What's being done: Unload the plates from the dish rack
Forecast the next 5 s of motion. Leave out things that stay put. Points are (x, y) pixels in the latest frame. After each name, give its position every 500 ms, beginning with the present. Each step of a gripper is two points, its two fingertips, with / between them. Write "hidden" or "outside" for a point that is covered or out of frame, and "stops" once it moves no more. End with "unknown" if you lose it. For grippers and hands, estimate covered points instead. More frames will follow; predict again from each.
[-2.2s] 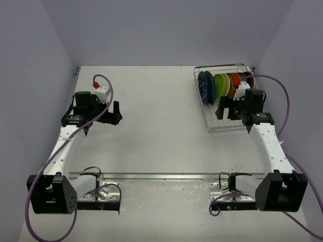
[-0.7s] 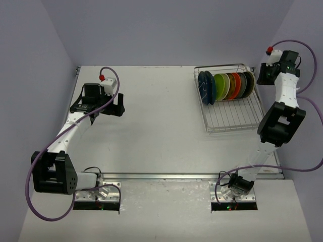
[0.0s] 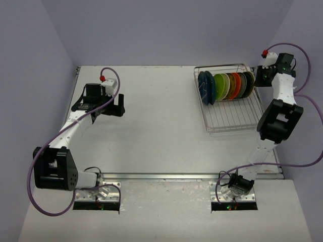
cream plate with small motifs: (249, 85) (248, 85) (248, 85) (250, 84) (250, 72) (206, 88) (162, 111) (148, 107) (115, 97) (100, 95) (98, 97)
robot's left gripper: (110, 107)/(125, 111) (110, 107)/(125, 111) (109, 107)/(124, 111) (108, 107)/(124, 111) (106, 104)/(122, 107) (117, 98)/(131, 104) (142, 100)/(149, 105) (145, 106)/(145, 106) (98, 95)/(98, 95) (91, 100)/(91, 100) (84, 102)/(88, 100)
robot's right gripper: (255, 84)/(259, 84) (255, 81)/(258, 81) (250, 80)/(251, 80) (254, 81)/(254, 81) (262, 67)/(262, 67) (231, 64)/(231, 64) (169, 103)/(169, 103) (165, 102)/(168, 99) (179, 93)/(190, 90) (190, 97)/(202, 94) (194, 96)/(208, 93)

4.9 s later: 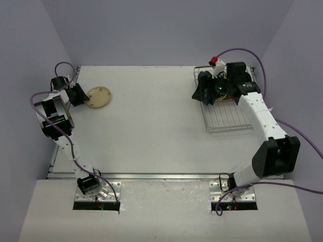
black plate: (245, 85) (245, 85) (245, 85) (245, 85) (247, 84) (249, 80) (238, 63) (182, 93) (167, 98) (136, 92) (93, 87)
robot's left gripper: (85, 102)/(89, 100) (81, 99)/(89, 96) (102, 77)/(115, 80) (104, 88)/(116, 91) (104, 88)/(116, 90) (105, 89)/(117, 91) (111, 81)/(127, 86) (150, 84)/(160, 92) (157, 98)/(157, 98) (121, 89)/(121, 89) (84, 94)/(84, 94)
robot's right gripper: (193, 96)/(207, 94) (216, 87)/(232, 86) (252, 75)/(262, 75) (251, 81)/(258, 81) (251, 85)/(252, 85) (257, 80)/(257, 80) (257, 59)/(257, 59) (196, 87)/(196, 87) (184, 91)/(184, 91) (181, 93)/(194, 88) (195, 93)/(209, 90)

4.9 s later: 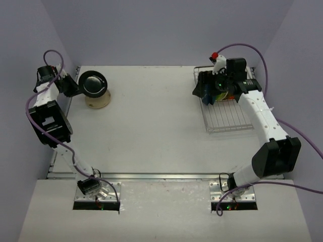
black plate: (93, 84) (95, 96) stops
teal plate with blue pattern: hidden hidden (241, 85) (241, 85) (241, 85) (241, 85) (239, 84) (237, 71) (220, 72) (184, 97) (172, 103)
robot's left gripper: (85, 91)/(85, 91) (87, 103)/(88, 102) (76, 100)/(87, 95) (101, 86)/(117, 91) (105, 91)/(122, 97) (107, 91)/(125, 96) (107, 89)/(125, 92) (106, 88)/(125, 91) (129, 86)/(142, 91) (152, 94)/(161, 100) (160, 102)/(160, 102)
robot's right gripper: (194, 93)/(208, 90) (196, 99)/(210, 97) (212, 89)/(227, 89) (245, 82)/(253, 82) (247, 81)/(253, 81) (245, 82)/(247, 82) (244, 80)/(244, 80) (250, 63)/(250, 63) (236, 64)/(236, 64) (192, 92)/(192, 92) (183, 94)/(183, 94)

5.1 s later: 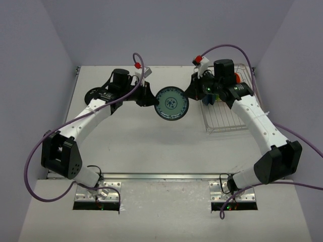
teal plate with blue pattern: (171, 103) (140, 91) (96, 89) (97, 94) (97, 97) stops
orange plate: (235, 86) (235, 86) (235, 86) (235, 86) (235, 86) (235, 86) (235, 86) (235, 86) (234, 86) (236, 77) (228, 65)
robot's left gripper: (160, 103)/(160, 103) (131, 94)/(131, 94) (88, 93)/(88, 93) (89, 98)/(90, 98) (78, 98)/(89, 94) (103, 84)/(121, 91) (108, 89)/(126, 96) (108, 89)/(125, 96) (107, 88)/(125, 94) (104, 81)/(123, 87) (126, 70)/(143, 80)
robot's right gripper: (183, 94)/(183, 94) (178, 96)/(191, 90) (183, 98)/(197, 94) (184, 98)/(198, 94) (189, 96)/(203, 93) (229, 89)/(242, 89) (239, 83)/(245, 83) (237, 84)/(242, 84) (238, 85)/(238, 84) (241, 76)/(242, 76) (241, 61)/(241, 61)

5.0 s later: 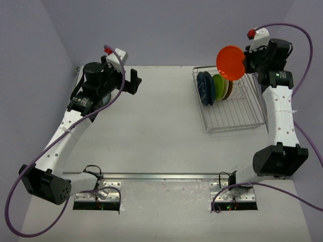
orange plate: (231, 63) (195, 79) (169, 88) (125, 91) (96, 90) (96, 95) stops
yellow plate with brown rim: (228, 86) hidden hidden hidden hidden hidden hidden (228, 86) (228, 86) (228, 86) (233, 80)
robot's left gripper: (124, 69)/(141, 80) (151, 88)/(160, 97) (157, 103)/(158, 103) (115, 95)/(115, 95) (87, 94)/(87, 94) (83, 101)/(91, 96) (75, 83)/(94, 85) (90, 82)/(109, 87) (93, 80)/(112, 85) stops
robot's right gripper: (243, 61)/(243, 61) (193, 92)/(193, 92) (179, 97)/(180, 97) (184, 97)/(198, 91) (193, 98)/(207, 96) (192, 101)/(206, 99) (202, 96)/(217, 95) (232, 84)/(242, 86) (232, 83)/(238, 84) (232, 85)/(232, 85) (239, 78)/(239, 78)

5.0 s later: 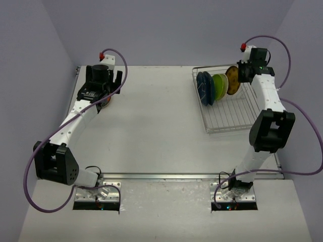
yellow plate with brown rim: (233, 80) (218, 70) (184, 90) (154, 102) (99, 84) (95, 94) (97, 96) stops
robot's left gripper: (95, 80)/(114, 84) (113, 76)/(130, 84) (144, 91)/(153, 100) (147, 102)/(147, 102) (91, 90)/(91, 89) (89, 100)/(90, 100) (73, 98)/(88, 93) (79, 76)/(100, 79) (94, 83)/(113, 88) stops
robot's right gripper: (239, 78)/(239, 78) (233, 67)/(233, 67) (178, 98)/(178, 98) (169, 100)/(178, 94) (192, 96)/(205, 94) (191, 97)/(204, 96) (192, 97)/(206, 96) (216, 87)/(233, 87) (223, 88)/(239, 88) (228, 85)/(242, 86) (228, 85)/(237, 85)

